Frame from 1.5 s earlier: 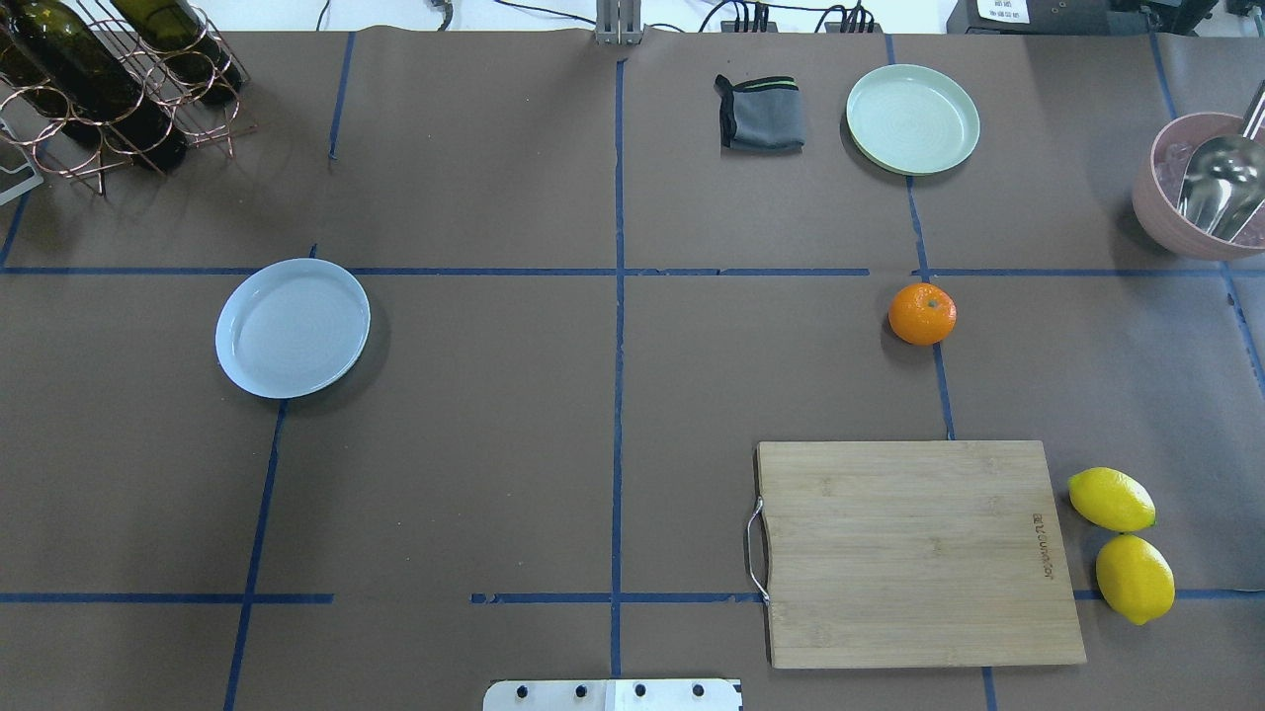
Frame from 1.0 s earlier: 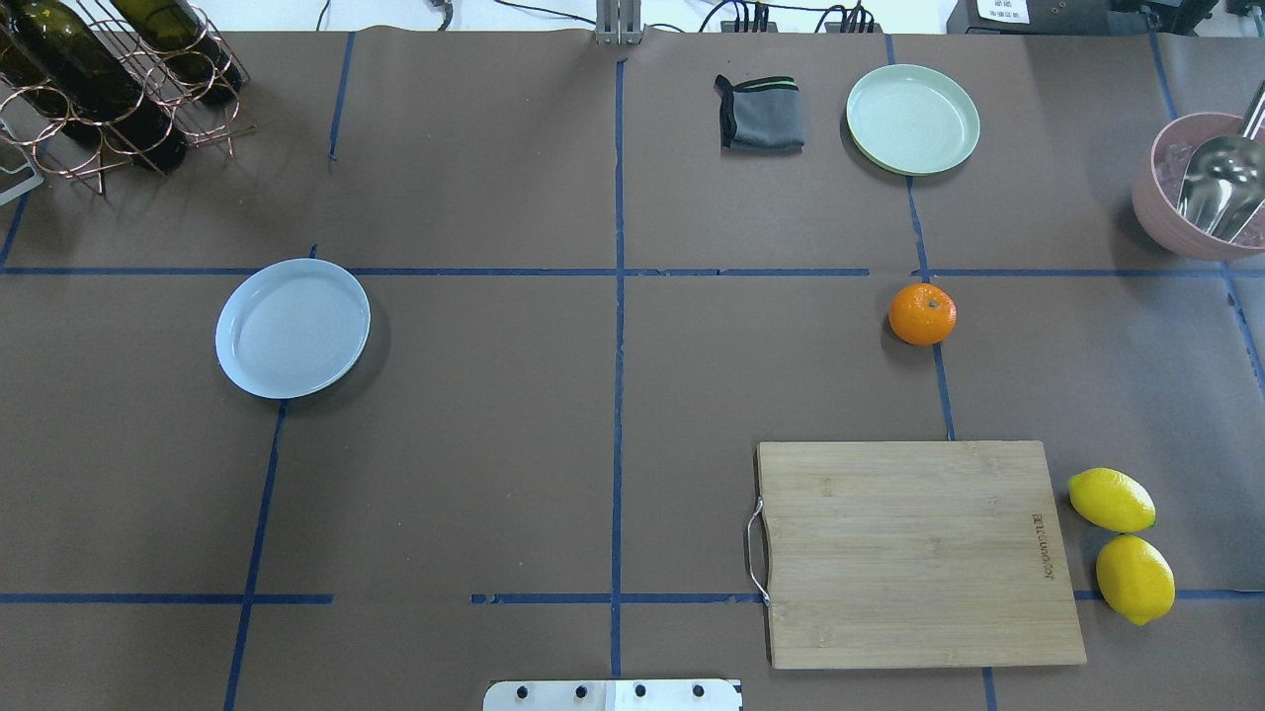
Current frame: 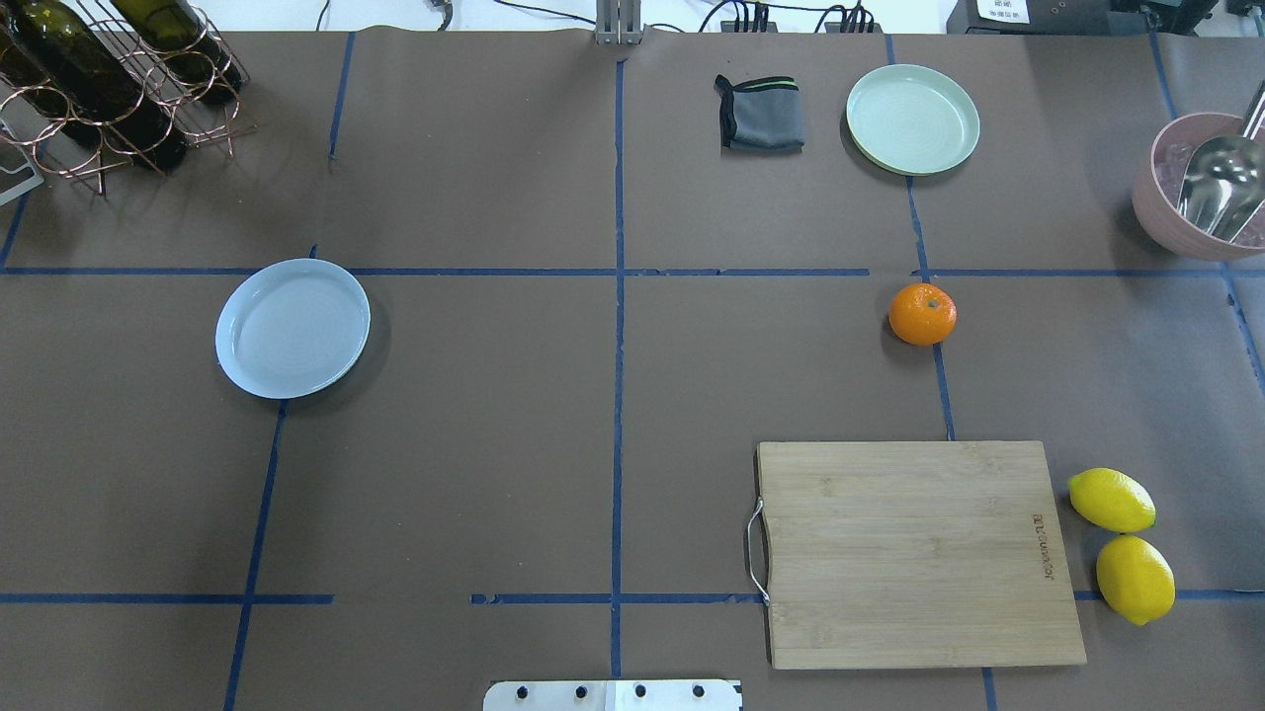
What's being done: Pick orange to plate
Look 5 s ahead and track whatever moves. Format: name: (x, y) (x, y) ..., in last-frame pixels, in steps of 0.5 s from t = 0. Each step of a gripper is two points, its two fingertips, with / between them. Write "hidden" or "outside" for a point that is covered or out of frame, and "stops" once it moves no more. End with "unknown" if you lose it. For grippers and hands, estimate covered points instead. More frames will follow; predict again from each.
light blue plate: (293, 328) (293, 328) (293, 328) (293, 328) (303, 332) (368, 330) (523, 303) (621, 329) (627, 347) stops
robot's left gripper: outside outside/(52, 315) (146, 333)/(212, 328) (193, 334)/(251, 330) (223, 342)/(262, 340) (283, 321)/(285, 321) (439, 289)/(441, 288) (557, 352)/(559, 352) (555, 363)/(558, 362) (516, 361)/(566, 346) (507, 357)/(558, 340)
robot's right gripper: outside outside outside outside outside outside outside outside outside (1199, 321)/(1263, 310) (997, 299)/(1069, 296)

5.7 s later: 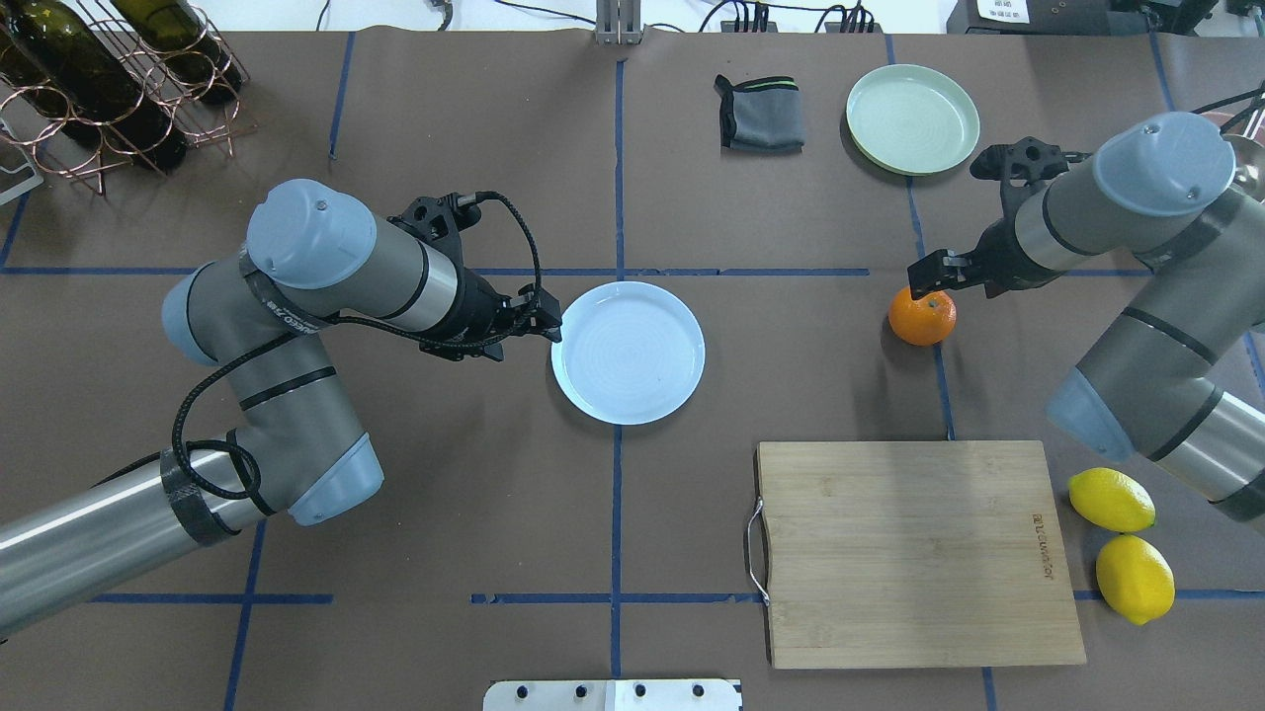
orange: (921, 314) (921, 314) (918, 314) (902, 311) (837, 303) (662, 322) (647, 335) (635, 346) stops
robot's left gripper: (504, 352)/(557, 336) (504, 354)/(558, 337) (504, 354)/(559, 336) (503, 353)/(560, 335) (506, 351)/(563, 333) (482, 355)/(544, 335) (467, 356)/(532, 335) (465, 357)/(530, 335) (463, 356)/(530, 334) (420, 347)/(486, 326) (257, 326)/(322, 333)
robot's right gripper: (914, 292)/(983, 290) (896, 298)/(963, 296) (887, 314)/(954, 310) (880, 315)/(939, 311) (806, 300)/(864, 303) (632, 316)/(691, 329) (599, 337)/(658, 349) (607, 340)/(665, 352) (604, 333)/(672, 347) (681, 289)/(752, 310) (1020, 181)/(1089, 208)

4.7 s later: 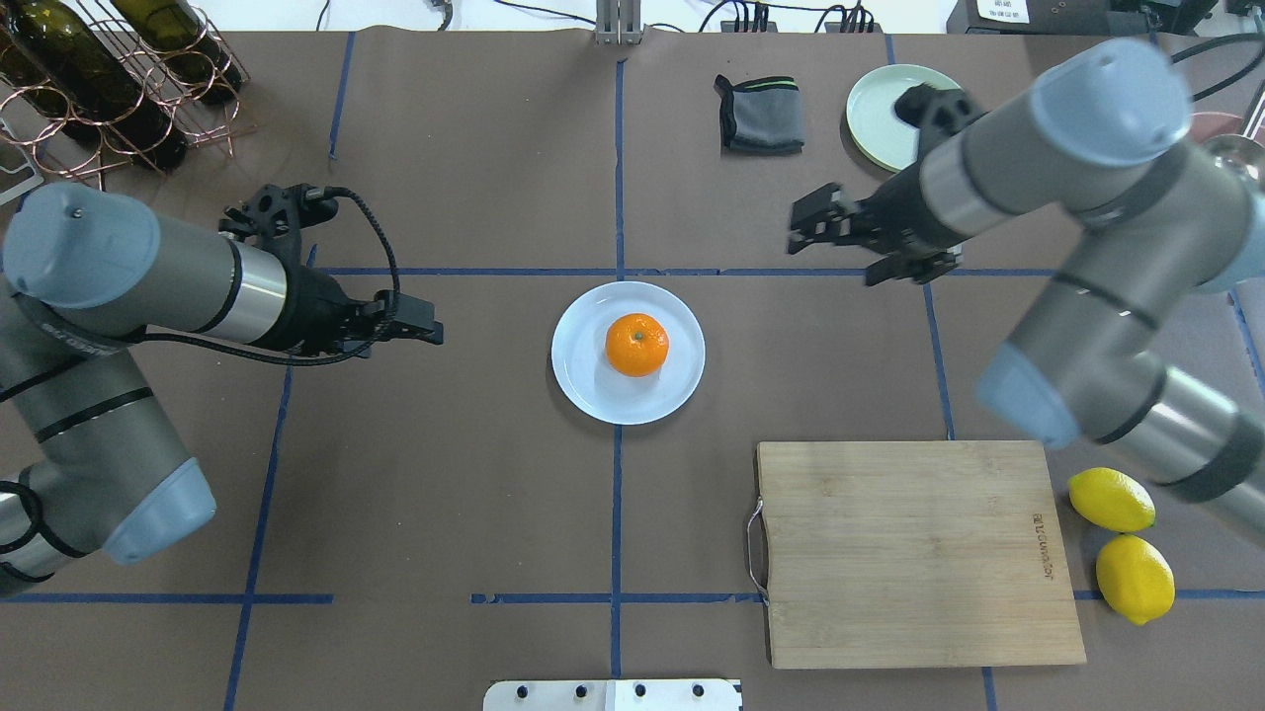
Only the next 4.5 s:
robot's left gripper: (375, 347)/(441, 335) (153, 303)/(216, 321) outside outside outside outside outside outside stops
robot's right gripper: (791, 248)/(861, 276) (1142, 178)/(1212, 193) outside outside outside outside outside outside outside outside

